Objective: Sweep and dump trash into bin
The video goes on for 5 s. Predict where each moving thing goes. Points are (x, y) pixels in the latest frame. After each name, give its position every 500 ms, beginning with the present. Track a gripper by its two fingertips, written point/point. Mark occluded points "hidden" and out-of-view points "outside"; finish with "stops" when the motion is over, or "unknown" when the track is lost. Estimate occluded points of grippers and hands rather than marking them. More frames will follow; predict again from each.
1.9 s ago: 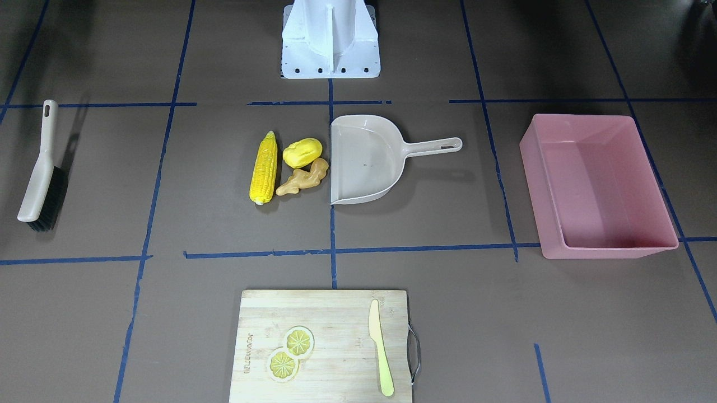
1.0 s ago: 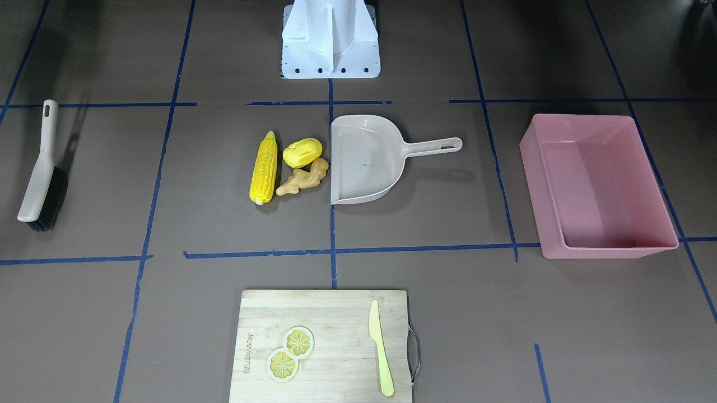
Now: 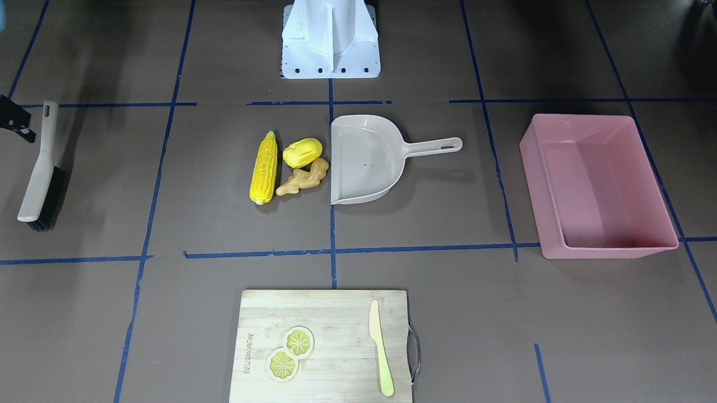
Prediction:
white hand brush with black bristles: (44, 179) (44, 179) (44, 179) (44, 179) (44, 179) (50, 181) (58, 183) (64, 185) stops
robot's left gripper: outside outside outside outside outside outside outside outside outside/(675, 172) (580, 185)/(548, 147) (479, 159)/(464, 120)
robot's right gripper: (26, 143)/outside (50, 147)/(8, 152) (59, 150)/(18, 155) (69, 149)/(30, 152) (70, 150)/(42, 152) (61, 152)/(50, 153) (72, 156)/(61, 157) (78, 158)/(67, 160) stops

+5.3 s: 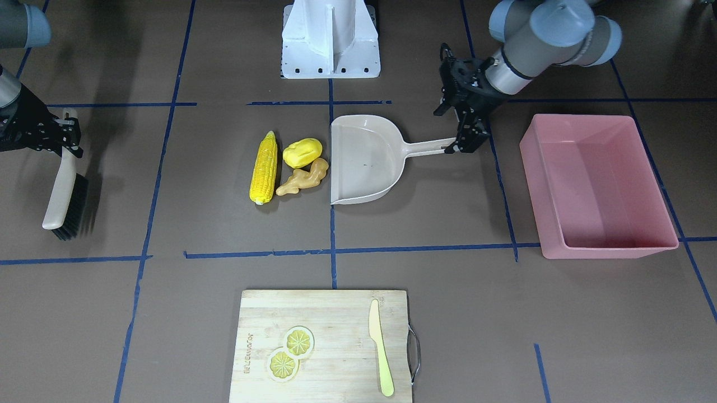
white hand brush with black bristles: (66, 187) (66, 187) (66, 187) (66, 187) (66, 187) (66, 187) (66, 187) (78, 184) (116, 174) (154, 165) (190, 156)
robot's left gripper: (447, 154)/(437, 119) (429, 149)/(422, 116) (425, 158)/(418, 125) (422, 165)/(416, 133) (413, 164)/(409, 138) (409, 159)/(407, 148) (417, 166)/(415, 154) stops
robot's right gripper: (78, 159)/(67, 161) (78, 160)/(67, 161) (78, 160)/(67, 161) (78, 160)/(67, 161) (78, 160)/(67, 162) (78, 160)/(67, 162) (78, 160)/(67, 162) (79, 159)/(68, 161) (107, 155)/(96, 156) (157, 142)/(148, 143) (207, 130)/(198, 131)

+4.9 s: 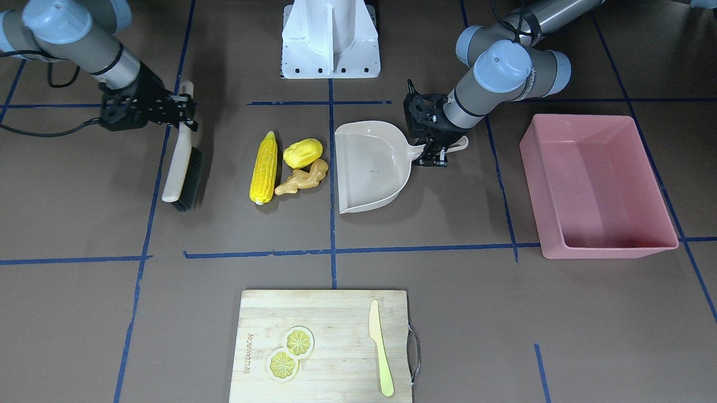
white hand brush with black bristles: (183, 158) (210, 152) (237, 146) (262, 141) (278, 140) (296, 140) (313, 140) (330, 140) (343, 140) (345, 137) (345, 133)
yellow corn cob: (264, 169) (269, 169) (274, 170) (282, 170) (299, 170) (315, 170) (332, 170) (350, 170) (365, 170) stops
yellow lemon-like lump: (303, 152) (305, 152) (307, 151) (312, 151) (324, 149) (340, 144) (355, 141) (370, 143) (382, 144) stops
tan ginger root: (304, 178) (306, 179) (308, 180) (312, 183) (323, 189) (336, 193) (352, 193) (371, 185) (387, 179) stops
robot's right gripper: (194, 134)/(185, 135) (231, 124)/(222, 125) (257, 121)/(247, 122) (275, 118)/(265, 119) (289, 118)/(279, 119) (304, 119)/(295, 120) (319, 116)/(310, 118) (340, 118)/(330, 120) (350, 118)/(340, 120) (352, 116)/(342, 118) (352, 111)/(343, 113)

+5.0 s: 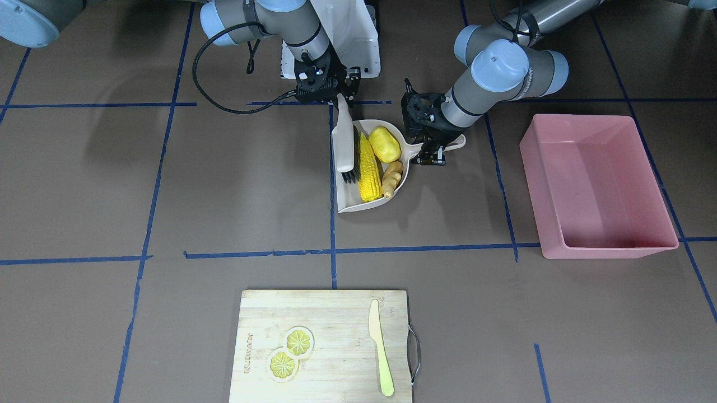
white hand brush with black bristles: (345, 133) (338, 135) (318, 135) (302, 140) (289, 147) (276, 153) stops
white dustpan: (378, 163) (377, 162) (375, 161) (384, 165) (398, 169) (411, 173) (487, 191) (554, 196) (620, 199) (681, 201) (689, 201)
yellow corn cob: (369, 169) (367, 169) (365, 168) (376, 171) (391, 176) (405, 180) (478, 196) (546, 199) (612, 200) (673, 202) (677, 202)
yellow lemon-like lump: (384, 144) (383, 144) (381, 143) (391, 144) (404, 147) (417, 150) (483, 162) (548, 165) (613, 166) (672, 168) (681, 169)
tan ginger root: (391, 179) (391, 178) (390, 177) (404, 179) (422, 183) (440, 186) (524, 200) (592, 201) (657, 200) (716, 199) (716, 201)
robot's left gripper: (413, 165)/(411, 153) (413, 164)/(411, 152) (412, 163)/(409, 151) (408, 154)/(406, 142) (416, 155)/(413, 143) (458, 169)/(451, 156) (530, 176)/(520, 163) (612, 170)/(599, 157) (705, 176)/(691, 163) outside outside
robot's right gripper: (352, 110)/(342, 113) (345, 113)/(335, 115) (327, 109)/(317, 111) (299, 123)/(288, 124) (287, 129)/(276, 129) stops

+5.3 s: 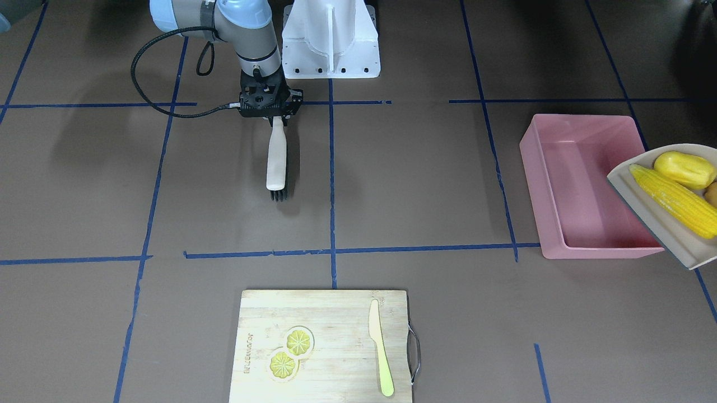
white dustpan: (693, 201) (701, 201) (709, 200) (716, 199) (700, 201) (656, 195) (591, 184) (530, 175) (478, 171) (425, 167) (386, 165)
yellow corn cob: (679, 203) (640, 206) (601, 208) (561, 211) stops
yellow lemon-like lump: (686, 170) (649, 174) (612, 177) (575, 181) (573, 172) hidden hidden hidden hidden hidden (574, 168)
tan ginger root: (716, 201) (672, 209) (627, 217) (582, 225) stops
robot's left gripper: outside outside outside outside outside outside (667, 168)/(655, 153) (570, 164)/(563, 149) (492, 163)/(489, 149) (443, 167)/(442, 154) (421, 172)/(421, 160)

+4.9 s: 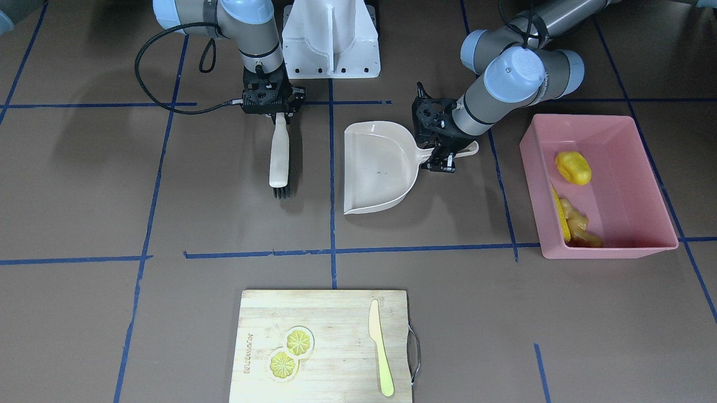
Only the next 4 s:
robot's left gripper: (424, 169)/(423, 157) (417, 174)/(417, 162) (416, 175)/(414, 160) (420, 181)/(413, 146) (435, 175)/(420, 139) (524, 196)/(491, 162) (654, 202)/(599, 175) outside/(711, 154) outside

